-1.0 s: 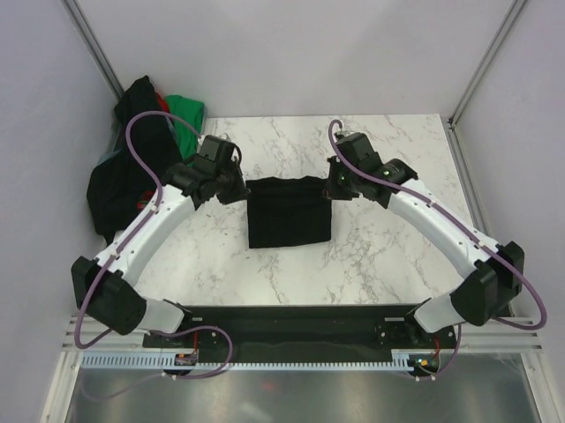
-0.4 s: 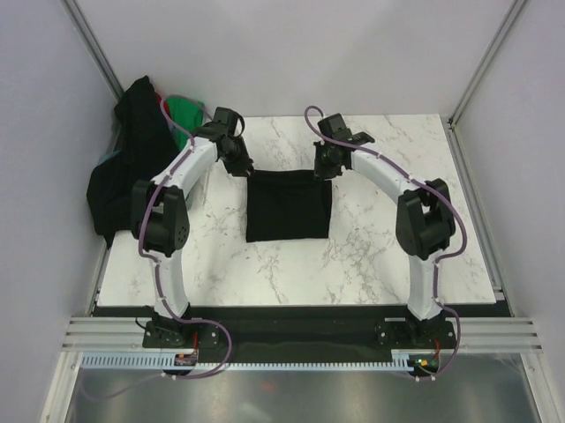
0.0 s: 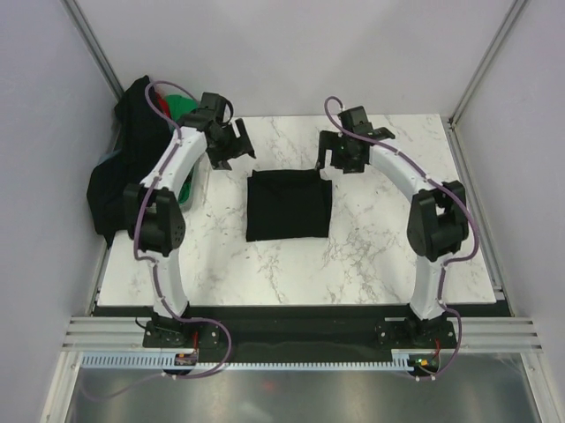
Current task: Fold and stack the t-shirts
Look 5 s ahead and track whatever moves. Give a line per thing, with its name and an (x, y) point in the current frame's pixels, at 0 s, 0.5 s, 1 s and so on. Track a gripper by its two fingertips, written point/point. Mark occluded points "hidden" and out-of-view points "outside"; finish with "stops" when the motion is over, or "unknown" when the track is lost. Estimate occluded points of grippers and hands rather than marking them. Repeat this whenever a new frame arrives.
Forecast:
folded black t-shirt: (289, 205) (289, 205) (289, 205) (290, 205) (293, 205) (294, 205) (295, 204) (297, 202) (307, 199) (339, 187) (387, 162)
robot's left gripper: (233, 168)/(255, 158) (214, 234)/(237, 226) (244, 206)/(262, 197) (268, 186)/(283, 179) (257, 162)/(275, 154) (222, 231)/(243, 227) (212, 235)/(234, 232) (208, 232)/(230, 229) stops
robot's right gripper: (317, 168)/(342, 171) (319, 202)/(339, 205) (304, 194)/(316, 196) (304, 226)/(315, 229) (303, 202)/(319, 205) (311, 182)/(325, 187) (315, 169)/(333, 176) (336, 191)/(357, 196) (326, 204)/(346, 207) (356, 191)/(356, 191) (426, 151)/(426, 151)

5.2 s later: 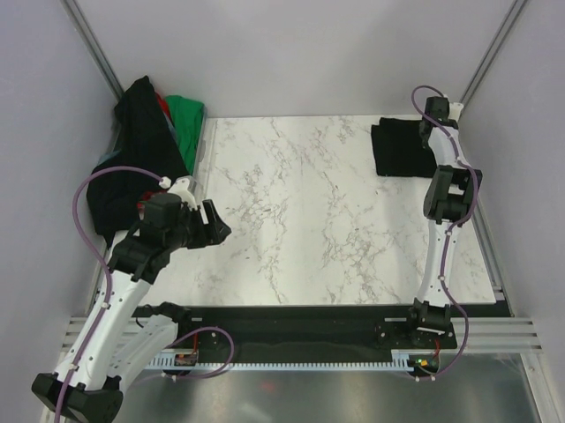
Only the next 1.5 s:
robot's right gripper: (441, 151)/(441, 151) (438, 134)/(456, 141) (407, 113)/(430, 127) (309, 245)/(334, 243)

